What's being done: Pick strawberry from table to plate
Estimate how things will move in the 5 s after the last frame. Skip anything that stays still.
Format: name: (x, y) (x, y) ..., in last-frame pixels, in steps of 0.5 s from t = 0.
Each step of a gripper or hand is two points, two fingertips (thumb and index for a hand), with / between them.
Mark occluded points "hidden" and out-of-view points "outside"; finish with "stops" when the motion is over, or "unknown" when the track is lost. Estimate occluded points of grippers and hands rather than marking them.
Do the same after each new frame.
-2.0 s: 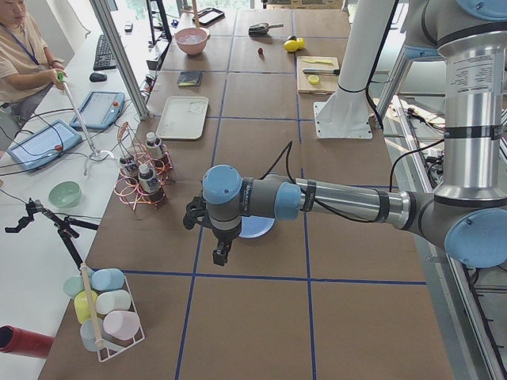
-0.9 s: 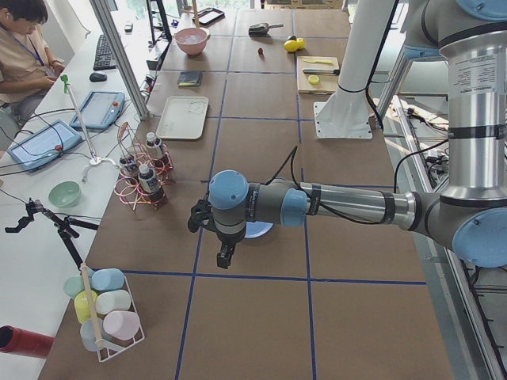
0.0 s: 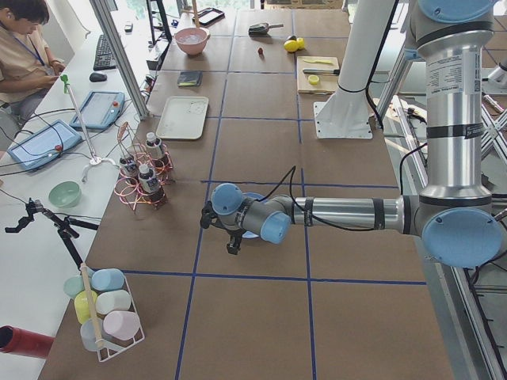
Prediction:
blue plate: (252, 215) (252, 215) (252, 215) (252, 214) (251, 213) (253, 200) (258, 164) (263, 128) (265, 110) (263, 113) (262, 115)
human hand on the left: (56, 77)/(59, 78) (56, 76)/(59, 78) (56, 76)/(59, 79) (54, 78)/(57, 80) (53, 79)/(56, 82) (50, 82)/(53, 85) (47, 88)/(50, 91) (43, 93)/(47, 97) (41, 97)/(45, 101) stops
robot's left gripper: (238, 249)/(246, 226) (244, 249)/(250, 227) (243, 250)/(249, 230) (243, 246)/(248, 231) (245, 244)/(248, 231) (244, 219)/(244, 216) (245, 168)/(245, 166) (262, 127)/(262, 126) (264, 125)/(264, 123) (262, 128)/(262, 127) (261, 129)/(261, 128)

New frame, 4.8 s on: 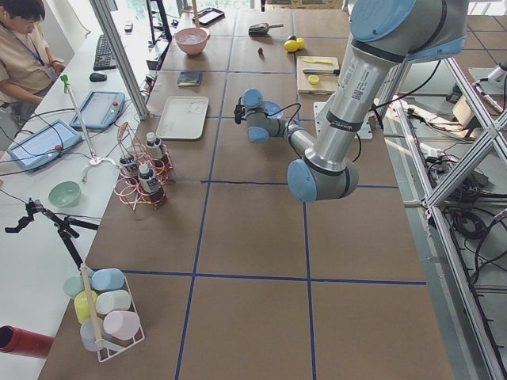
human hand on the left: (41, 98)/(44, 103) (41, 98)/(44, 103) (41, 98)/(44, 102) (44, 93)/(48, 97) (49, 87)/(52, 90) (51, 84)/(54, 86) (52, 80)/(56, 83) (52, 80)/(56, 83) (51, 82)/(55, 85) outside outside
human hand on the right: (56, 69)/(59, 75) (56, 69)/(59, 75) (56, 69)/(59, 75) (56, 69)/(59, 75) (56, 69)/(59, 75) (56, 69)/(59, 75) (56, 69)/(59, 75) (58, 65)/(62, 70) (60, 59)/(66, 61) (75, 46)/(82, 46) (99, 27)/(106, 25)
robot's left gripper: (262, 129)/(262, 128) (260, 129)/(260, 128) (258, 133)/(259, 124) (257, 131)/(259, 118) (257, 130)/(259, 117) (257, 131)/(259, 118) (257, 131)/(259, 118) (257, 132)/(259, 118) (258, 129)/(259, 116) (258, 131)/(259, 117) (257, 143)/(258, 128)
robot's right gripper: (264, 16)/(263, 13) (264, 16)/(264, 14) (264, 22)/(263, 19) (262, 39)/(262, 33) (262, 50)/(262, 43) (263, 56)/(262, 49) (262, 58)/(260, 52) (261, 57)/(260, 54) (258, 59)/(258, 57) (262, 82)/(262, 80) (263, 107)/(264, 105)

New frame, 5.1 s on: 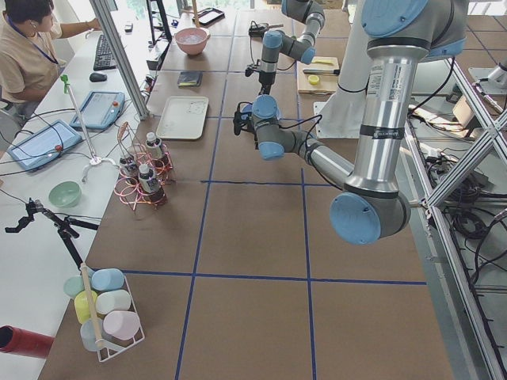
human hand on the right: (103, 24)/(110, 21) (107, 22)/(114, 20) (110, 20)/(117, 18) (121, 23)/(128, 21) (135, 29)/(143, 27) (137, 30)/(145, 28) (138, 31)/(146, 29) outside outside outside outside
robot's left gripper: (257, 145)/(258, 130) (254, 151)/(254, 136) (254, 152)/(254, 136) (254, 152)/(254, 137) (254, 153)/(254, 137) (254, 153)/(254, 137) (254, 164)/(255, 149) (246, 202)/(253, 186) (234, 244)/(245, 227) (226, 270)/(237, 247) (237, 255)/(242, 227)
robot's right gripper: (262, 110)/(264, 107) (261, 116)/(263, 113) (261, 118)/(263, 115) (261, 118)/(263, 115) (261, 119)/(263, 116) (260, 119)/(264, 112) (257, 97)/(263, 90) (250, 55)/(255, 50) (253, 25)/(254, 20) (263, 11)/(261, 6) (268, 11)/(267, 6)

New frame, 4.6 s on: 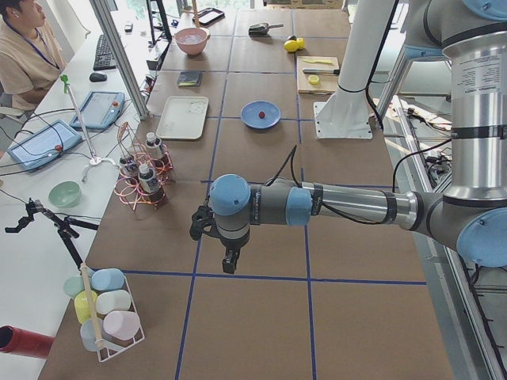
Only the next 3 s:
human hand on the left: outside outside outside outside (55, 70)/(60, 74) (53, 75)/(58, 78) (51, 80)/(55, 84)
robot's left gripper: (231, 268)/(239, 241) (236, 252)/(242, 224) (235, 252)/(243, 224) (229, 255)/(238, 227) (228, 255)/(238, 228) (230, 257)/(240, 230) (228, 262)/(239, 235)

